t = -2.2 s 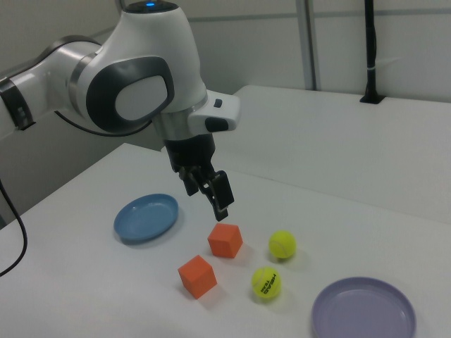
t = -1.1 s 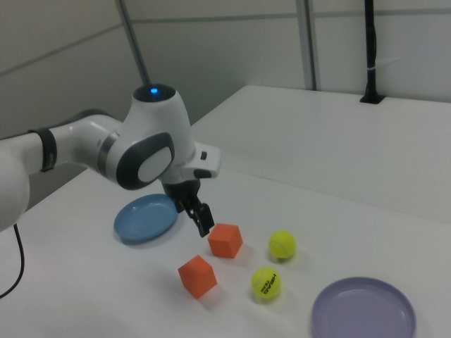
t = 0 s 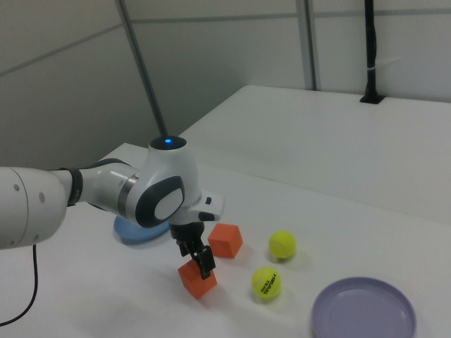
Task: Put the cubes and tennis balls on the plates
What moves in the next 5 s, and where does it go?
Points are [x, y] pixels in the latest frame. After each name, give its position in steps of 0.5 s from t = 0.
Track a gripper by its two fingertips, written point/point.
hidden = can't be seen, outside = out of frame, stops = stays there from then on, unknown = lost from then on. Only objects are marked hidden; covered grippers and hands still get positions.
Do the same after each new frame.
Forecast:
orange cube: [197, 277] [196, 273] [194, 270] [178, 245] [153, 210] [138, 208] [148, 211] [153, 214] stops
gripper: [206, 276]/[187, 255] [208, 286]/[189, 266] [203, 285]/[191, 271] [183, 240]/[171, 229] [160, 213]/[147, 205] [144, 212]/[130, 204] [153, 214]/[140, 206] [152, 207]/[132, 194] [183, 203]/[159, 195] [224, 213]/[196, 209] [239, 226]/[209, 221]

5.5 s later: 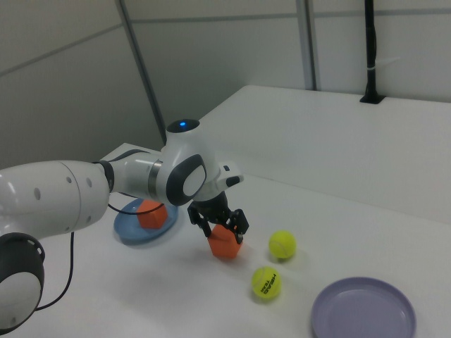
orange cube: [225, 242] [224, 241] [224, 240] [223, 237] [223, 233] [198, 219] [155, 196] [138, 189] [143, 194] [145, 197] [145, 197]
gripper: [239, 241]/[210, 235] [234, 243]/[205, 237] [236, 242]/[207, 237] [239, 244]/[210, 238] [238, 248]/[216, 244] [212, 210]/[194, 205] [149, 194]/[131, 190] [150, 199]/[133, 195] [153, 206]/[136, 202] [155, 193]/[129, 188] [163, 177]/[137, 168]

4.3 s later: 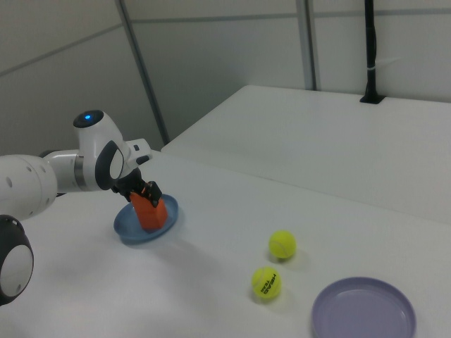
yellow tennis ball with black lettering: [266, 283] [266, 283] [266, 283] [266, 283] [266, 283] [266, 283] [269, 283] [276, 282] [303, 297] [334, 317] [334, 318]
gripper: [155, 204]/[132, 200] [156, 179]/[130, 172] [192, 194]/[168, 181] [234, 235]/[211, 217] [262, 266]/[239, 244] [277, 286]/[254, 262] [280, 296]/[257, 272] [280, 296]/[263, 279] [323, 306]/[305, 283] [348, 332]/[331, 308] [352, 311]/[327, 278]

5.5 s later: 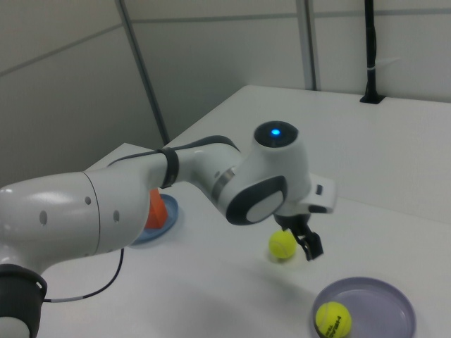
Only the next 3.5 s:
plain yellow tennis ball: [282, 244] [282, 244] [283, 236] [292, 236] [326, 267] [361, 298] [371, 315] [375, 328]
gripper: [310, 257]/[287, 230] [289, 244]/[266, 222] [290, 256]/[267, 235] [299, 235]/[281, 219] [369, 285]/[350, 261] [376, 321]/[357, 296] [363, 302]/[337, 268] [300, 236]/[272, 209]

